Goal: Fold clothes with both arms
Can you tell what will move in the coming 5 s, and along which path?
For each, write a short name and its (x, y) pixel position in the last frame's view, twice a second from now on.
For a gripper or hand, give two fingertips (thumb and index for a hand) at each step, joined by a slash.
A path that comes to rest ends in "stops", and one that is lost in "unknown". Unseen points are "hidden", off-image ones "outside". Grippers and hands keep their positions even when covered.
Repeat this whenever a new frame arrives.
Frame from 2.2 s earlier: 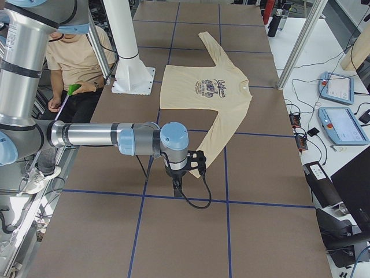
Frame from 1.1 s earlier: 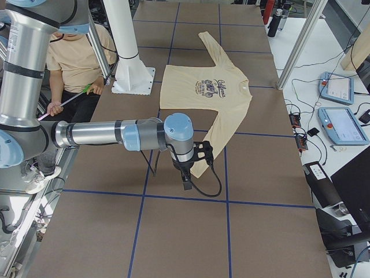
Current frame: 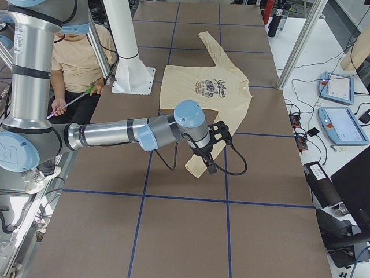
hand on the right: (93, 87)/(91, 95) (93, 87)/(91, 95) outside outside outside outside outside outside outside (80, 91)/(78, 99) (81, 92)/(79, 100)
robot's right gripper: (205, 153)/(213, 171) (208, 145)/(214, 163) (210, 140)/(213, 158) (208, 153)/(210, 169) (204, 158)/(205, 173) (202, 163)/(203, 176) (199, 167)/(200, 178) (197, 170)/(198, 180) (198, 173)/(198, 176) (203, 158)/(203, 159) (223, 122)/(223, 122)

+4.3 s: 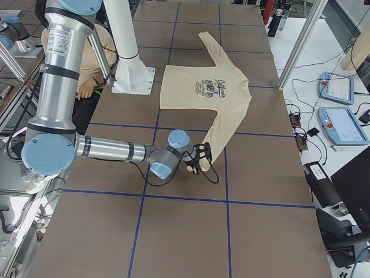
cream long-sleeve shirt: (213, 96) (212, 93) (211, 90) (210, 88) (209, 85) stops
hand on the right: (80, 91)/(78, 99) (81, 91)/(79, 99) (82, 92)/(80, 100) (84, 92)/(82, 100) (90, 93)/(89, 101) (92, 94)/(91, 102) (92, 94)/(92, 102) (91, 94)/(92, 102) (90, 93)/(91, 101) outside outside
robot's left gripper: outside outside outside outside outside outside outside outside (222, 12)/(218, 16) (217, 19)/(214, 24) (212, 25)/(210, 30)
robot's right gripper: (200, 169)/(200, 169) (213, 140)/(213, 140) (230, 100)/(230, 101) (231, 75)/(231, 75) (228, 61)/(228, 61) (225, 56)/(225, 57) (225, 50)/(225, 54) (230, 44)/(230, 53) (233, 58)/(234, 68) (225, 83)/(228, 94) (213, 97)/(218, 109)

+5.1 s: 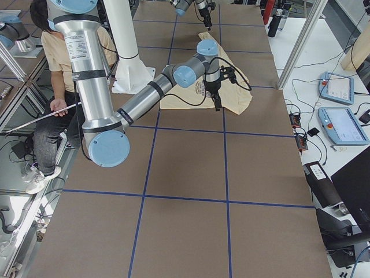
robot's left gripper: (211, 27)/(210, 31) (210, 30)/(209, 33) (209, 32)/(208, 35) (209, 33)/(208, 36) (208, 33)/(207, 36) (208, 34)/(207, 35) (207, 35)/(207, 35) (218, 37)/(218, 37) (228, 40)/(228, 40) (233, 49)/(233, 49) (231, 62)/(231, 62)

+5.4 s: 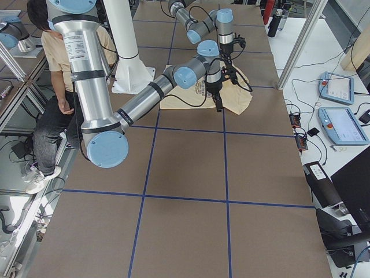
robot's left gripper: (228, 74)/(228, 74) (227, 86)/(227, 86) (226, 91)/(229, 93) (222, 87)/(227, 91) (213, 70)/(213, 75) (204, 52)/(201, 57) (192, 51)/(191, 55) (176, 56)/(175, 60) (167, 62)/(167, 65) (166, 64)/(166, 67) (168, 65)/(167, 68)
robot's right gripper: (214, 99)/(219, 111) (214, 99)/(219, 111) (214, 99)/(219, 111) (215, 97)/(219, 110) (211, 91)/(213, 103) (195, 84)/(195, 96) (181, 87)/(179, 98) (176, 89)/(174, 100) (174, 90)/(172, 101) (172, 93)/(171, 106) (172, 94)/(171, 106)

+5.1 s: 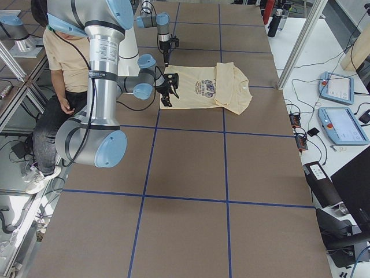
hand on the left: (74, 109)/(71, 114) (74, 108)/(71, 114) (73, 108)/(72, 114) (73, 108)/(72, 114) (73, 108)/(72, 114) (72, 108)/(71, 114) (69, 108)/(69, 114) (67, 108)/(67, 114) stops
robot's right gripper: (172, 94)/(171, 106) (172, 94)/(171, 106) (172, 94)/(171, 106) (172, 94)/(171, 106) (172, 94)/(171, 106) (172, 94)/(171, 106) (172, 95)/(171, 107) (171, 97)/(170, 109) (167, 101)/(166, 111) (165, 103)/(164, 110) (163, 104)/(162, 110)

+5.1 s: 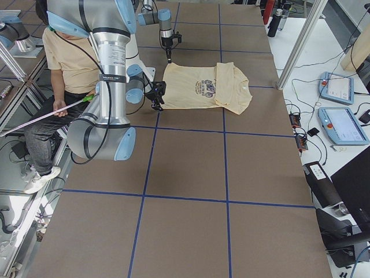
cream long-sleeve shirt: (207, 88) (207, 88) (207, 88) (207, 88) (202, 86) (194, 82) (187, 79) (192, 83) (198, 85) (200, 86) (201, 87)
robot's left gripper: (170, 64)/(170, 64) (170, 64)/(170, 64) (170, 64)/(170, 64) (170, 64)/(170, 64) (170, 61)/(170, 61) (166, 47)/(166, 47) (158, 35)/(158, 35) (171, 44)/(171, 44) (194, 42)/(194, 42) (206, 46)/(206, 46) (214, 57)/(214, 57)
robot's right gripper: (163, 104)/(162, 110) (162, 105)/(161, 111) (162, 106)/(161, 110) (162, 107)/(162, 108) (162, 102)/(162, 102) (158, 85)/(158, 85) (146, 71)/(146, 71) (164, 73)/(164, 73) (187, 76)/(187, 76) (203, 82)/(203, 83) (212, 91)/(212, 92)

